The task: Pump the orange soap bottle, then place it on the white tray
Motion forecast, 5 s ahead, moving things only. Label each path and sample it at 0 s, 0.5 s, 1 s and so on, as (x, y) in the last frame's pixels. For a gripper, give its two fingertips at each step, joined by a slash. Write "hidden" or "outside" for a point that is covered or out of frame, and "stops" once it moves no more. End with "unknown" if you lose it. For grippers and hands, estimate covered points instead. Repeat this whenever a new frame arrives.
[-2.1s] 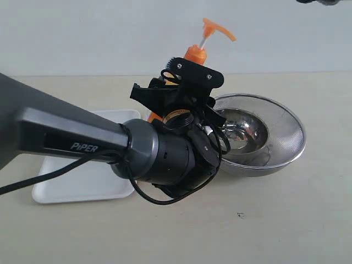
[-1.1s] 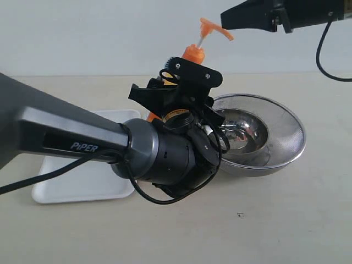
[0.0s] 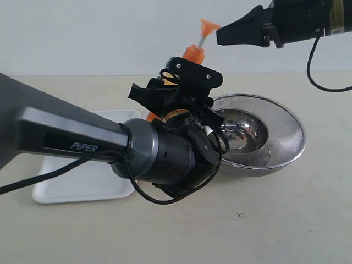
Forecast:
robot's right gripper: (214, 38)/(214, 38) outside outside (211, 1)/(211, 1) (210, 1)/(210, 1) outside outside outside outside outside outside

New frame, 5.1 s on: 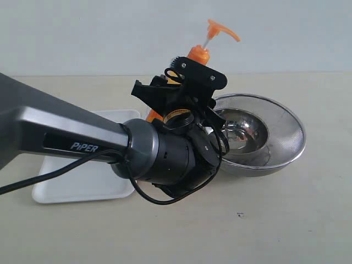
robot's right gripper: outside outside outside (224, 10)/(224, 10) (220, 18)/(220, 18) (215, 15)/(215, 15) (213, 23)/(213, 23) (213, 26)/(213, 26) (213, 28)/(213, 28) (214, 30)/(214, 30) (206, 36)/(206, 36)

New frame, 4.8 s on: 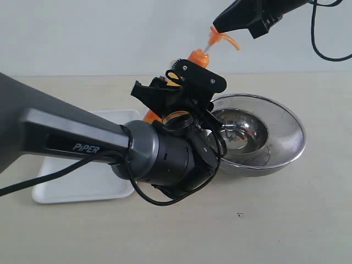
robot's right gripper: (213, 34)/(213, 34) (205, 38)/(205, 38) (206, 39)/(206, 39) (206, 40)/(206, 40) (206, 72)/(206, 72) (213, 39)/(213, 39) (223, 18)/(223, 18) (221, 30)/(221, 30) (225, 28)/(225, 28) (229, 12)/(229, 12) (226, 11)/(226, 11)

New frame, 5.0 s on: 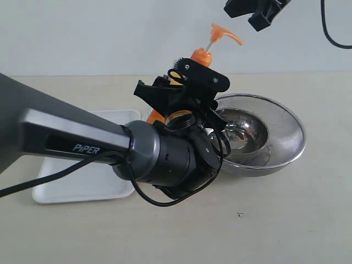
robot's right gripper: (226, 11)/(226, 11) (221, 12)/(221, 12) (220, 14)/(220, 14) (217, 24)/(217, 24) (212, 28)/(212, 28) (212, 29)/(212, 29) (210, 33)/(210, 33) (210, 35)/(210, 35) (213, 58)/(213, 58) (217, 31)/(217, 31) (225, 16)/(225, 16)

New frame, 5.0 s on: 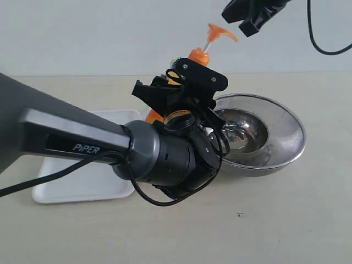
robot's left gripper: (162, 79)/(194, 93) (162, 79)/(194, 92) (162, 79)/(194, 92) (162, 79)/(194, 92) (164, 79)/(195, 92) (170, 79)/(201, 94) stops
robot's right gripper: (225, 16)/(225, 16) (221, 33)/(221, 33) (222, 37)/(222, 37) (223, 38)/(223, 38) (231, 0)/(231, 0) (226, 20)/(226, 20) (222, 24)/(222, 24) (223, 24)/(223, 24) (223, 27)/(223, 27) stops

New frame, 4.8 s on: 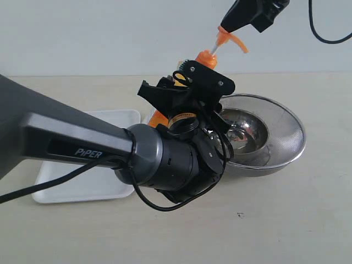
orange soap pump bottle: (179, 113) (178, 113) (178, 113) (176, 113) (176, 113) (174, 113) (173, 113) stops
robot's right gripper: (222, 29)/(222, 29) (222, 30)/(222, 30) (222, 30)/(222, 30) (220, 33)/(220, 33) (220, 34)/(220, 34) (217, 34)/(217, 34) (218, 39)/(218, 39) (219, 41)/(219, 41) (219, 41)/(219, 41) (219, 41)/(219, 41) (215, 44)/(215, 44)

